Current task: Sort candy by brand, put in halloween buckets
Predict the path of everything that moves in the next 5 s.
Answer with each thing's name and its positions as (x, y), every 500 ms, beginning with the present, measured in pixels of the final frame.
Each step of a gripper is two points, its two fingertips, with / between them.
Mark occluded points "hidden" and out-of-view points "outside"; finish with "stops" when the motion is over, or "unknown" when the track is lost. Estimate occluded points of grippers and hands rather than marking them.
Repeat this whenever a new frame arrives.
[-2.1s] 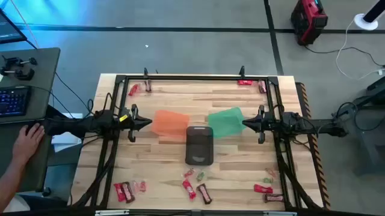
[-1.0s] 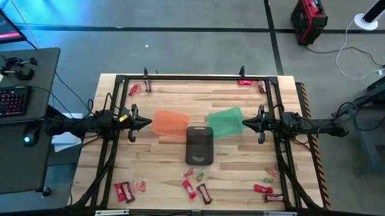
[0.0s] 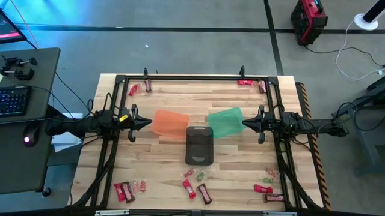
red candy bar: (245, 82) (245, 82) (245, 82) (245, 82) (245, 82) (245, 82) (245, 82) (245, 82) (242, 83) (239, 84) (230, 115)
robot's right gripper: (242, 123)/(242, 122) (242, 122)/(242, 121) (245, 116)/(245, 115) (258, 82)/(258, 81) (241, 76)/(242, 76) (241, 79)/(245, 80) (237, 80)/(244, 81) (240, 83)/(246, 82) (243, 83)/(243, 83) (227, 85)/(227, 85) (233, 122)/(233, 122)

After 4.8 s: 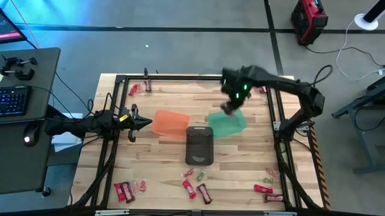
red candy bar: (230, 112) (229, 120) (227, 126) stops
robot's right gripper: (231, 114)/(231, 114) (233, 120)/(233, 120) (232, 125)/(236, 120) (258, 165)/(260, 157) (256, 185)/(258, 178) (257, 191)/(260, 183) (257, 185)/(257, 185) (253, 180)/(253, 177) (260, 193)/(261, 185) (262, 189)/(263, 188) (241, 164)/(241, 164)

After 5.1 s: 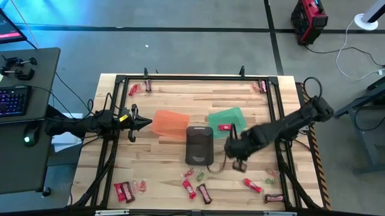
robot's right gripper: (237, 157)/(237, 157) (246, 187)/(248, 182) (247, 187)/(250, 180) (246, 184)/(249, 178) (243, 158)/(243, 158) (258, 179)/(259, 175) (255, 188)/(254, 178) (253, 183)/(253, 180) (241, 168)/(241, 167) (219, 126)/(220, 125) (216, 130)/(220, 123)

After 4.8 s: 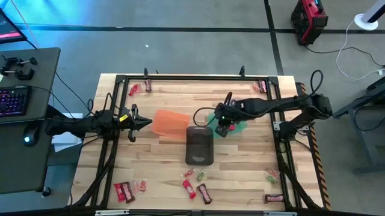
red candy bar: (189, 189) (189, 189) (189, 189) hidden hidden hidden (200, 143) (214, 125) hidden hidden hidden
robot's right gripper: (219, 122)/(221, 118) (205, 154)/(205, 146) (190, 189)/(193, 179) (187, 196)/(191, 187) (191, 193)/(194, 183) (188, 191)/(188, 190) (205, 147)/(205, 146) (226, 125)/(227, 125) (229, 123)/(232, 121) (228, 127)/(234, 120) (212, 129)/(217, 122)

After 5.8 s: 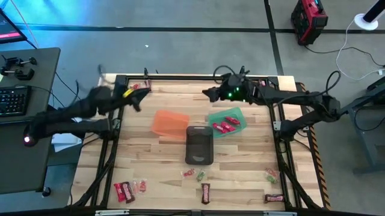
robot's left gripper: (150, 88)/(150, 89) (132, 91)/(139, 92) (130, 88)/(137, 87) (130, 87)/(137, 86) (133, 91)/(140, 89) (139, 102)/(146, 101) (128, 88)/(135, 85) (130, 90)/(136, 88) (131, 93)/(135, 92) (136, 95)/(137, 95) (153, 98)/(153, 98)
robot's right gripper: (203, 91)/(208, 90) (209, 96)/(214, 91) (213, 92)/(218, 87) stops

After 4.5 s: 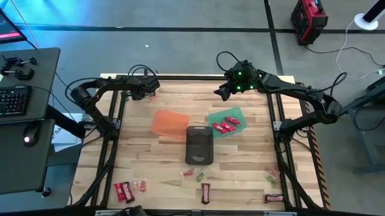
red candy bar: hidden hidden (188, 113) (222, 113) (223, 124) stops
red candy bar: (120, 192) (120, 192) (120, 192) (120, 192) (120, 192) (120, 192) (120, 192) (120, 192) (120, 192) (124, 186) (132, 172)
robot's left gripper: (136, 95)/(137, 95) (153, 98)/(153, 98) (185, 114)/(185, 114) (219, 113)/(219, 113) (219, 115)/(222, 121) (178, 137)/(184, 143) (130, 175)/(135, 180) (119, 188)/(119, 188) (117, 195)/(117, 195) (117, 185)/(117, 185) (129, 170)/(129, 170)
robot's right gripper: (214, 92)/(219, 88) (214, 91)/(218, 86) (214, 85)/(217, 80) (225, 72)/(229, 68) (225, 76)/(230, 72) (229, 87)/(235, 83) stops

